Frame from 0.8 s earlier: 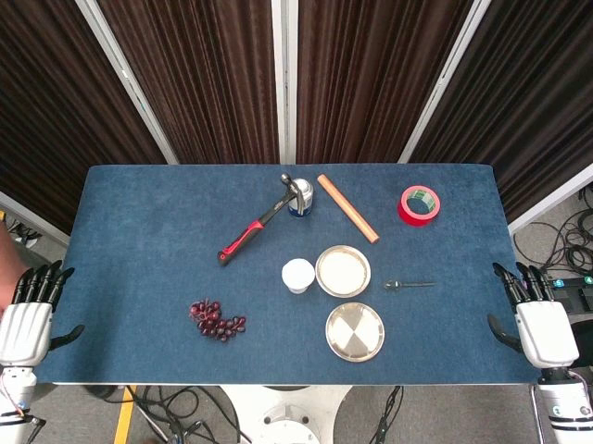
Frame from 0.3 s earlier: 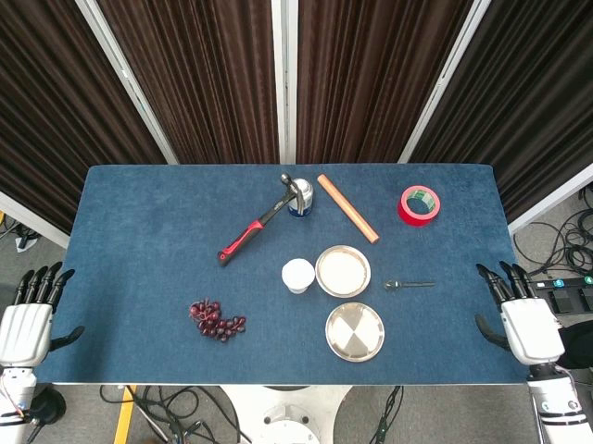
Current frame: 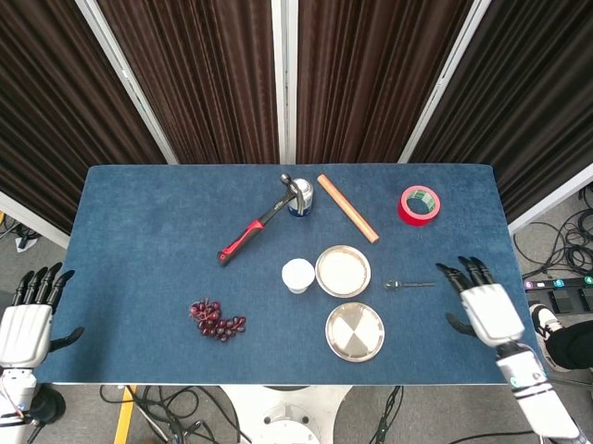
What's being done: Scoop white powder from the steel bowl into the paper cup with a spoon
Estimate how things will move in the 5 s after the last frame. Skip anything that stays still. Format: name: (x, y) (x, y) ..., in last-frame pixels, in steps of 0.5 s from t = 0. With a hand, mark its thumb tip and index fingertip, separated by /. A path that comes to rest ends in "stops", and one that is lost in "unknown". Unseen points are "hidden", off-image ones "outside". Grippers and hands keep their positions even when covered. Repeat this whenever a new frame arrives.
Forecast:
clear plastic spoon: (408, 285) (408, 285) (408, 285) (408, 285) (408, 286) (409, 284) (392, 276) (369, 266) (356, 261) (350, 260) (356, 261)
left robot hand: (82, 327)/(74, 271) (82, 328)/(73, 272) (82, 329)/(73, 272) (82, 330)/(73, 273) (81, 331)/(72, 274) (80, 331)/(70, 274) (79, 330)/(68, 273) (78, 330)/(67, 273) (77, 331)/(65, 275) stops
right robot hand: (447, 314)/(436, 264) (413, 298)/(401, 276) (416, 291)/(407, 277) (416, 287)/(410, 280) (414, 288)/(410, 282) (415, 286)/(411, 280) (398, 275)/(394, 269) (373, 264)/(368, 257) (358, 260)/(352, 253) (351, 260)/(345, 252) (359, 260)/(352, 253)

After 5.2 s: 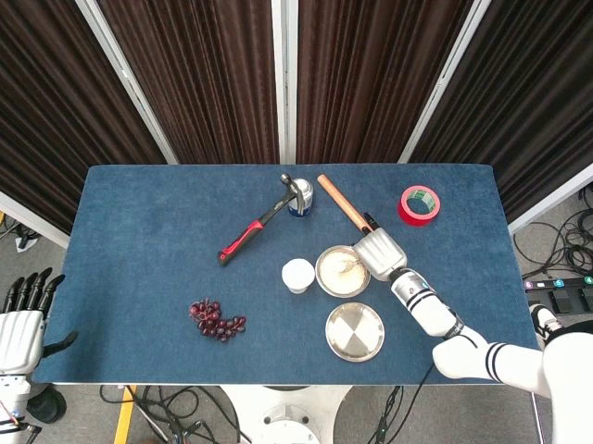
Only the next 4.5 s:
clear plastic spoon: (359, 262) (343, 258) (319, 262) (307, 256) (306, 254) (312, 253) (323, 253) (351, 282) (363, 322) (361, 332)
right robot hand: (363, 261)/(356, 253) (348, 255)/(339, 246) (322, 257)/(312, 249) (308, 251)/(305, 241) (309, 248)/(307, 240) (317, 250)/(316, 242) (327, 249)/(323, 241) (351, 280)/(341, 273) (365, 319)/(356, 310) (361, 330)/(351, 320)

